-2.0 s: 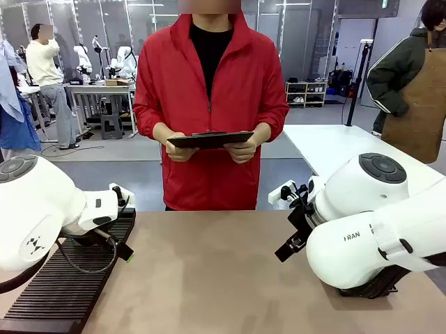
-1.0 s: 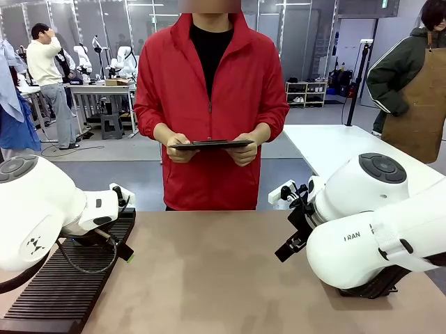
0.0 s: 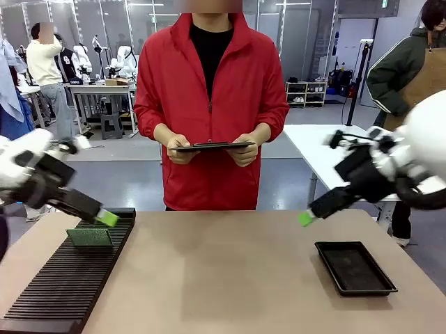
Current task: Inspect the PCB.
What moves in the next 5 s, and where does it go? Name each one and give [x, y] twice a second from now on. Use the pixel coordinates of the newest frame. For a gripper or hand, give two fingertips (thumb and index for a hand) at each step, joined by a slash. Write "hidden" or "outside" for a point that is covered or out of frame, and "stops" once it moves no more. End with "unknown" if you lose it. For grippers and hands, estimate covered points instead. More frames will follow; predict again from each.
robot's left gripper: [116, 223]/[100, 220] [40, 214]/[42, 226] outside outside outside outside outside [54, 234]/[43, 218] [66, 245]/[58, 226] [65, 244]/[58, 225] [49, 239]/[54, 213]
robot's right gripper: [320, 216]/[300, 222] [367, 232]/[368, 216] [421, 257]/[439, 237] outside stops

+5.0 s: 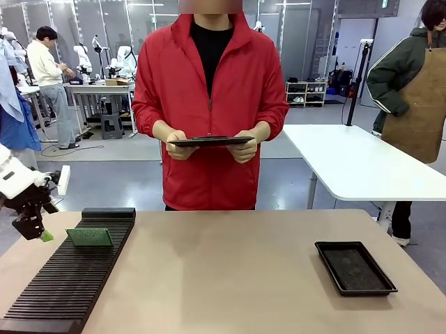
green circuit board: [90, 237] [90, 237] [90, 237] [90, 237] [90, 237] [90, 237] [90, 225] [88, 203] [100, 203] [104, 204] [122, 190]
robot's left gripper: [49, 239]/[54, 213] [51, 242]/[63, 217] [60, 243]/[72, 220] [67, 245]/[76, 229] [73, 242]/[75, 238] [75, 239]/[76, 237] [74, 231]/[75, 231] [70, 206]/[70, 205] [94, 219]/[94, 219] [94, 220]/[94, 219] [113, 209]/[113, 210]

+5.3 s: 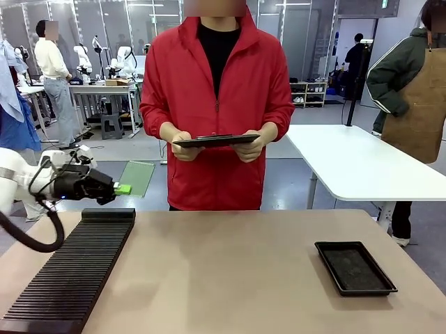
green circuit board: [136, 179] [146, 174] stops
black clipboard with paper: [216, 141] [219, 140] [222, 140] [222, 141] [217, 140] [215, 142] [214, 144] [214, 145] [220, 144] [226, 142] [225, 144]
hand on the left: [192, 140]/[205, 148] [192, 140]/[205, 147] [196, 138]/[208, 146] [197, 139]/[210, 147] [191, 136]/[205, 146] [185, 139]/[196, 148] [179, 143]/[187, 151] [165, 149]/[176, 156] [150, 158]/[163, 164] [151, 169]/[157, 169] [151, 169]/[157, 169]
hand on the right: [242, 136]/[232, 145] [241, 136]/[230, 146] [246, 136]/[233, 145] [247, 137]/[235, 146] [246, 136]/[231, 146] [240, 138]/[227, 147] [235, 140]/[224, 148] [233, 141]/[223, 149] [235, 140]/[225, 148] [238, 138]/[226, 146] [240, 139]/[232, 147]
robot's left gripper: [131, 192]/[131, 192] [145, 182]/[146, 183] stops

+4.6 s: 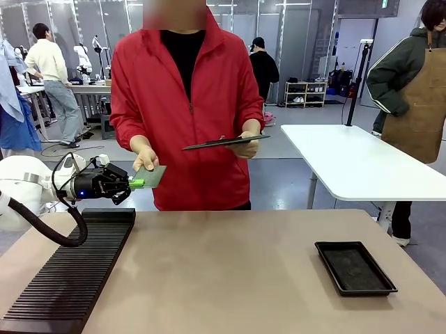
green circuit board: [148, 177] [148, 177] [148, 173] [150, 171] [174, 146] [223, 106] [229, 101] [232, 110] [233, 128] [232, 105] [228, 104]
black clipboard with paper: [226, 142] [224, 144] [226, 150] [227, 154] [231, 158] [232, 155] [232, 150] [232, 151] [232, 155] [231, 154] [223, 145]
hand on the left: [151, 169]/[157, 169] [151, 169]/[157, 169] [151, 166]/[157, 166] [154, 164]/[160, 162] [176, 140]/[174, 148] [208, 98]/[213, 107] [217, 95]/[220, 104] [221, 103]/[224, 112] [221, 118]/[225, 127] [217, 104]/[222, 102] [214, 104]/[218, 102]
hand on the right: [238, 138]/[226, 146] [241, 140]/[233, 148] [243, 145]/[240, 154] [244, 147]/[243, 158] [247, 149]/[247, 162] [247, 148]/[245, 159] [248, 145]/[244, 154] [248, 145]/[245, 156] [248, 148]/[247, 161] [247, 147]/[246, 160] [244, 142]/[236, 149]
robot's left gripper: [145, 184]/[145, 185] [145, 183]/[145, 185] [140, 175]/[145, 193] [138, 173]/[143, 196] [136, 172]/[142, 196] [136, 172]/[142, 196] [136, 172]/[142, 196] [107, 170]/[117, 198] [15, 206]/[34, 238] outside outside

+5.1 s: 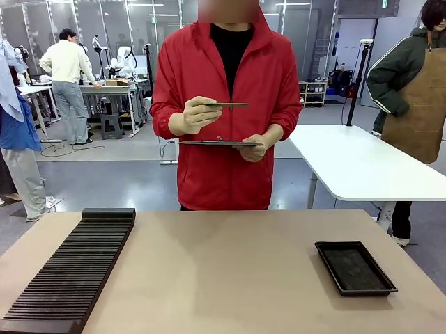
green circuit board: [227, 104] [229, 104] [237, 122] [265, 110] [265, 124] [262, 151] [263, 151] [264, 150] [265, 151] [267, 152] [269, 153]
black clipboard with paper: [222, 143] [223, 145] [229, 150] [242, 158] [246, 158] [242, 159] [243, 158] [245, 157] [246, 157] [248, 157] [250, 158]
hand on the left: [213, 104]/[217, 102] [215, 104]/[218, 101] [222, 115]/[227, 115] [246, 107]/[253, 110] [252, 123]/[255, 130] [254, 143]/[253, 150] [256, 143]/[254, 151] [257, 143]/[255, 153] [259, 144]/[257, 154] [261, 145]/[259, 156] [263, 146]/[261, 157]
hand on the right: [243, 141]/[234, 147] [244, 141]/[236, 148] [249, 144]/[247, 155] [259, 151]/[256, 162] [258, 152]/[253, 161] [253, 153]/[247, 163] [256, 153]/[251, 163] [259, 152]/[254, 162] [263, 152]/[257, 162] [265, 152]/[258, 162] [268, 152]/[260, 163]
robot's right gripper: outside outside outside outside outside outside outside [403, 215]/[416, 174] [353, 187]/[358, 141] [311, 173]/[312, 129] [283, 174]/[280, 132]

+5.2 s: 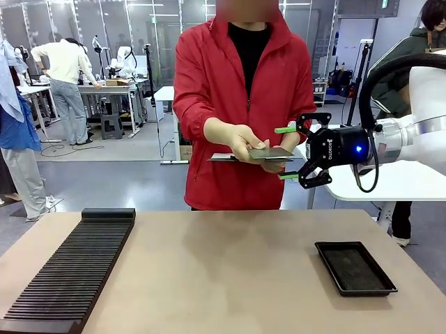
black clipboard with paper: [251, 158] [250, 158] [249, 159] [249, 158] [248, 158] [248, 158] [247, 159] [243, 161] [237, 163] [236, 164] [240, 161]
hand on the left: [264, 146]/[262, 158] [263, 147]/[262, 160] [262, 147]/[261, 161] [261, 146]/[261, 161] [262, 146]/[261, 161] [262, 146]/[261, 161] [263, 146]/[261, 162] [261, 142]/[259, 164] [247, 133]/[255, 171] [242, 135]/[250, 171] [227, 127]/[239, 153]
hand on the right: [269, 152]/[261, 164] [269, 152]/[261, 164] [269, 152]/[260, 165] [268, 152]/[259, 164] [267, 152]/[258, 164] [267, 151]/[258, 165] [267, 151]/[257, 165] [264, 149]/[254, 166] [258, 149]/[248, 166] [256, 149]/[247, 166] [261, 148]/[253, 168]
robot's right gripper: [277, 174]/[275, 134] [270, 167]/[269, 147] [265, 158]/[265, 158] stops

